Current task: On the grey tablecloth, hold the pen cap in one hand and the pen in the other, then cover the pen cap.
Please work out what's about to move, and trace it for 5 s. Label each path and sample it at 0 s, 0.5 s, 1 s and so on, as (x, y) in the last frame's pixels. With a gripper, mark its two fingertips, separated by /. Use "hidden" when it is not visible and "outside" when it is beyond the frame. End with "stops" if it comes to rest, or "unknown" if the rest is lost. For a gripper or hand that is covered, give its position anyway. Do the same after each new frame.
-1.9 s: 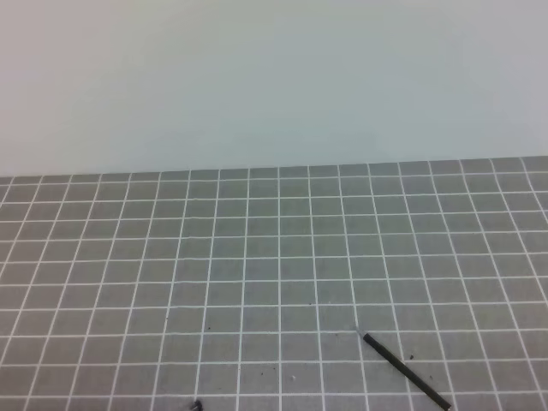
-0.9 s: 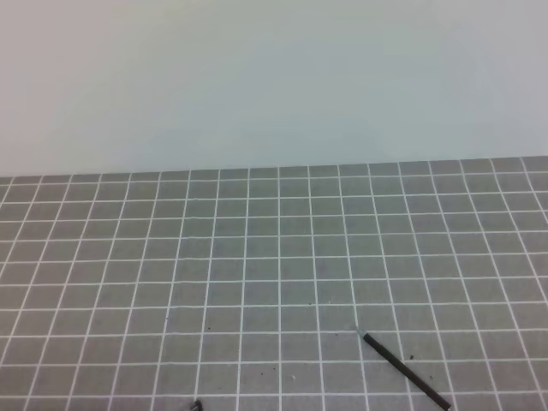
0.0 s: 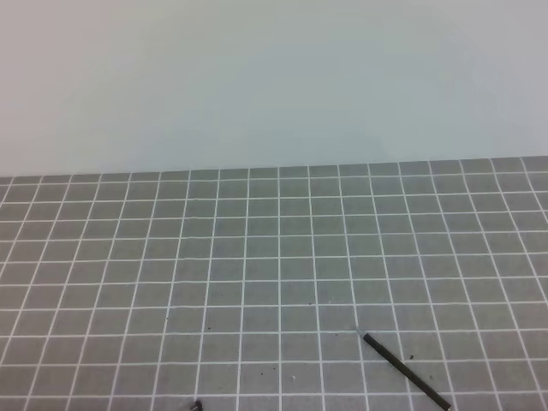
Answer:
left gripper: outside outside outside outside outside outside outside outside (124, 288)/(121, 279) (146, 329)/(148, 323) (174, 380)/(187, 378)

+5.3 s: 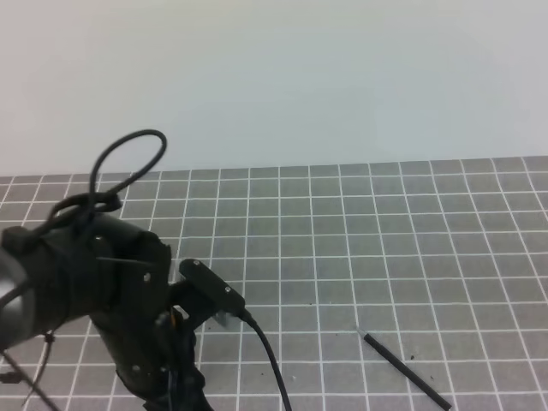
black pen: (405, 370) (405, 370) (405, 370) (405, 370) (405, 370) (405, 370) (405, 370) (405, 370) (405, 370) (405, 361) (379, 339)
pen cap with black clip: hidden hidden hidden hidden (233, 288) (232, 275) (231, 253) (231, 232) (232, 228) (236, 230) (240, 220)
left gripper: (190, 409)/(211, 409) (192, 409)/(211, 409) (194, 409)/(205, 409) (205, 409)/(215, 409) (228, 333)/(230, 326) (239, 274)/(236, 263) (238, 253)/(234, 242) (237, 232)/(233, 222) (238, 228)/(234, 218) (242, 230)/(239, 219) (247, 220)/(243, 210)
right gripper: outside outside outside outside (499, 325)/(498, 311) (479, 344)/(483, 327) (445, 374)/(458, 353) (411, 405)/(433, 379) (399, 409)/(426, 382) (399, 398)/(422, 372) (378, 372)/(392, 350)

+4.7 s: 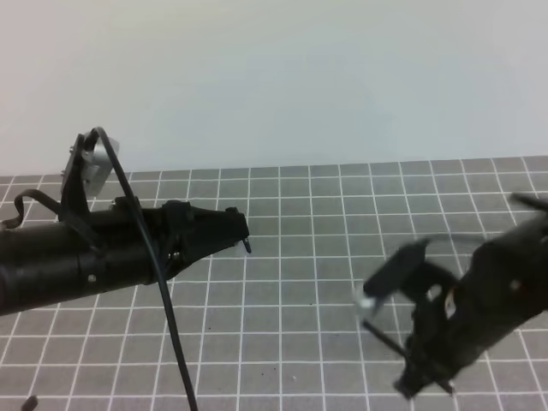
black pen: (405, 355) (362, 328) (319, 300) (302, 283) (302, 284) (303, 277) (296, 260) (292, 238) (290, 232) (289, 212) (319, 207)
pen cap with black clip: (238, 230) (241, 214) (244, 197) (245, 190) (246, 187) (249, 169) (251, 165) (266, 160) (270, 159) (266, 138) (299, 135)
left gripper: (245, 230)/(241, 220) (248, 213)/(244, 203) (251, 195)/(247, 186) (252, 188)/(248, 179) (252, 185)/(249, 175) (257, 167)/(253, 158) (259, 163)/(256, 153) (274, 159)/(270, 149) (278, 158)/(274, 148) (304, 186)/(297, 173) (260, 151)/(252, 136)
right gripper: (402, 391)/(420, 366) (362, 360)/(374, 339) (323, 329)/(328, 312) (306, 310)/(309, 296) (306, 311)/(309, 296) (306, 302)/(308, 288) (298, 285)/(301, 271) (291, 260)/(294, 247) (286, 254)/(290, 240) (286, 234)/(290, 221) (316, 229)/(320, 215)

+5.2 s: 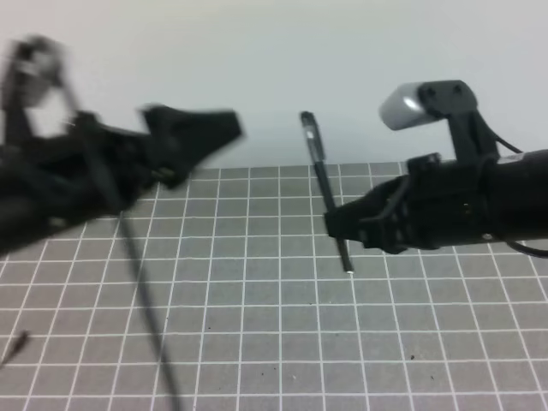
black pen: (331, 207) (366, 289) (375, 328) (391, 343) stops
pen cap with black clip: (313, 136) (337, 232) (349, 277) (368, 296) (370, 302) stops
left gripper: (240, 133)/(231, 118) (164, 242)/(159, 229) (136, 288)/(130, 275) (136, 290)/(130, 277) (130, 300)/(125, 287) (80, 333)/(76, 320) (16, 405)/(10, 397) (9, 395)/(2, 383) (9, 394)/(2, 382) outside outside
right gripper: (329, 229)/(332, 215) (364, 306)/(371, 294) (369, 337)/(380, 325) (378, 347)/(390, 331) (385, 349)/(397, 321) (414, 269)/(408, 247) outside outside outside outside outside

